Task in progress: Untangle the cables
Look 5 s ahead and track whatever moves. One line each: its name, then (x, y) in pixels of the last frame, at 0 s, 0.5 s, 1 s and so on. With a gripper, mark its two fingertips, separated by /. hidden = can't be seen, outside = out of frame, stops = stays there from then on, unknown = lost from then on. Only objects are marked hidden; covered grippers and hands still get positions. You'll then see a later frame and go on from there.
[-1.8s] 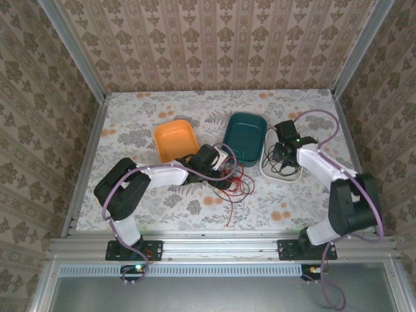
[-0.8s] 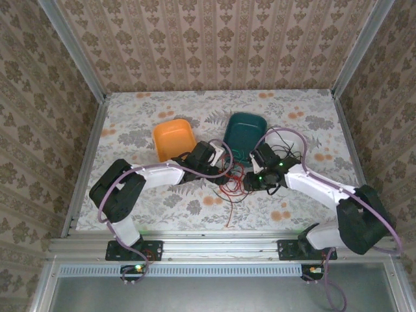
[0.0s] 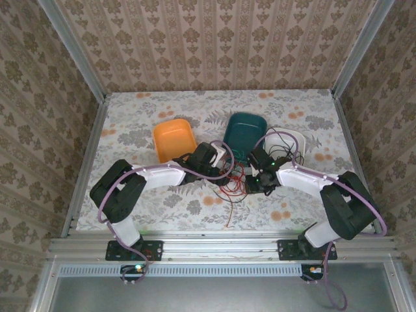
black cable: (235, 188) (235, 188) (242, 184) (268, 125) (287, 111) (289, 150) (285, 158) stops
robot's right gripper: (249, 190)/(254, 189) (246, 190)/(252, 190) (250, 174)/(250, 173) (273, 130)/(273, 130) (312, 114)/(313, 114) (303, 146)/(303, 146) (300, 162)/(300, 162) (301, 161)/(301, 161) (296, 162)/(299, 163) (294, 154)/(308, 160) (299, 178)/(303, 180)

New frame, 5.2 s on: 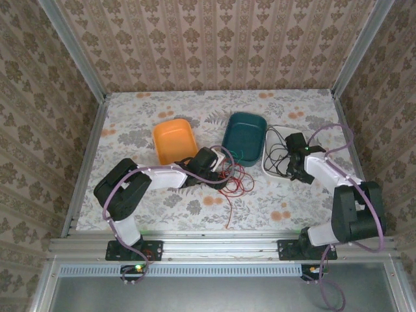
black cable: (284, 158) (289, 152) (293, 146) stops
red cable: (237, 178) (237, 178) (237, 178) (237, 177) (243, 161) (258, 124) (254, 122) (247, 135) (245, 141) stops
white bin: (284, 153) (289, 147) (293, 142) stops
black cable bundle: (283, 155) (287, 149) (292, 144) stops
robot's right gripper: (301, 176)/(304, 177) (306, 159)/(314, 164) (265, 158)/(276, 160) (238, 175)/(241, 175) (245, 158)/(245, 158) (265, 121)/(266, 121) (257, 115)/(258, 115) (249, 128)/(250, 128) (251, 139)/(261, 139) (258, 176)/(267, 176) (257, 179)/(266, 180)

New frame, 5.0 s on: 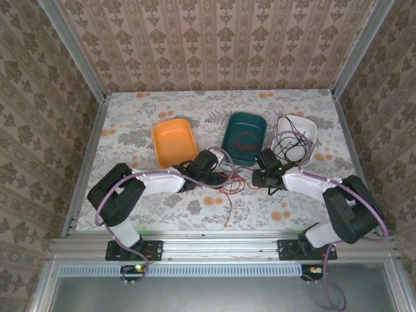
red cable: (243, 179) (243, 177) (258, 151) (266, 119) (257, 104) (247, 136) (244, 141) stops
robot's right gripper: (257, 179)/(266, 180) (265, 173)/(266, 173) (285, 145)/(286, 145) (299, 110)/(300, 111) (290, 88)/(291, 88) (272, 118)/(273, 118) (258, 140)/(259, 140) (256, 127)/(266, 127) (249, 136)/(258, 136) (249, 140)/(257, 139) (252, 137)/(260, 136)

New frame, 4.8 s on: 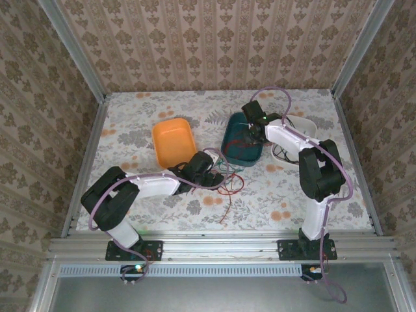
robot's right gripper: (250, 139)/(258, 139) (253, 138)/(260, 137) (253, 140)/(260, 139) (254, 140)/(258, 139) (248, 136)/(248, 135) (236, 137)/(236, 137) (235, 141)/(242, 142) (243, 133)/(251, 134) (230, 175)/(237, 173) (235, 173)/(243, 171) (241, 182)/(241, 182)

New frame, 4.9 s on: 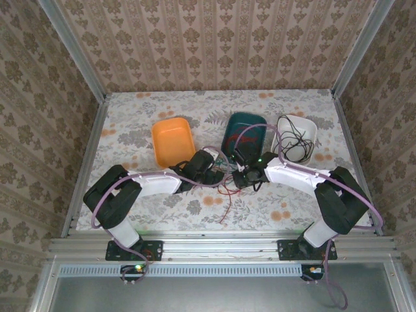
red cable: (231, 192) (240, 170) (249, 149) (259, 127) (270, 94) (271, 86) (260, 106) (249, 130) (243, 146) stops
robot's left gripper: (202, 166)/(219, 174) (202, 168)/(218, 176) (204, 168)/(219, 176) (203, 169)/(218, 177) (203, 169)/(218, 177) (201, 170)/(216, 178) (200, 170)/(216, 178) (200, 170)/(216, 178) (199, 172)/(215, 179) (198, 170)/(214, 178) (192, 162)/(211, 170)
robot's right gripper: (238, 182)/(243, 181) (242, 171)/(243, 170) (255, 141)/(255, 140) (292, 104)/(292, 104) (308, 65)/(309, 65) (295, 39)/(296, 39) (279, 67)/(279, 67) (257, 118)/(258, 118) (251, 136)/(252, 136) (247, 131)/(258, 132) (229, 151)/(239, 150)

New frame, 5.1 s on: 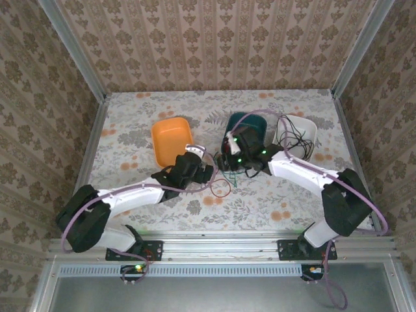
red cable: (216, 183) (216, 183) (216, 181) (217, 176) (226, 154) (250, 130) (263, 97) (258, 99) (257, 99) (265, 85) (271, 79)
robot's left gripper: (189, 159)/(209, 166) (166, 157)/(189, 158) (166, 159)/(189, 160) (169, 159)/(191, 160) (169, 158)/(191, 159) (169, 159)/(191, 160) (172, 160)/(194, 161) stops
robot's right gripper: (220, 163)/(229, 161) (217, 173)/(226, 171) (216, 166)/(222, 165) (216, 160)/(216, 160) (220, 143)/(220, 143) (257, 102)/(258, 102) (265, 76)/(266, 76) (262, 75)/(263, 75) (258, 84)/(259, 84) (269, 64)/(269, 64) (270, 61)/(271, 61)

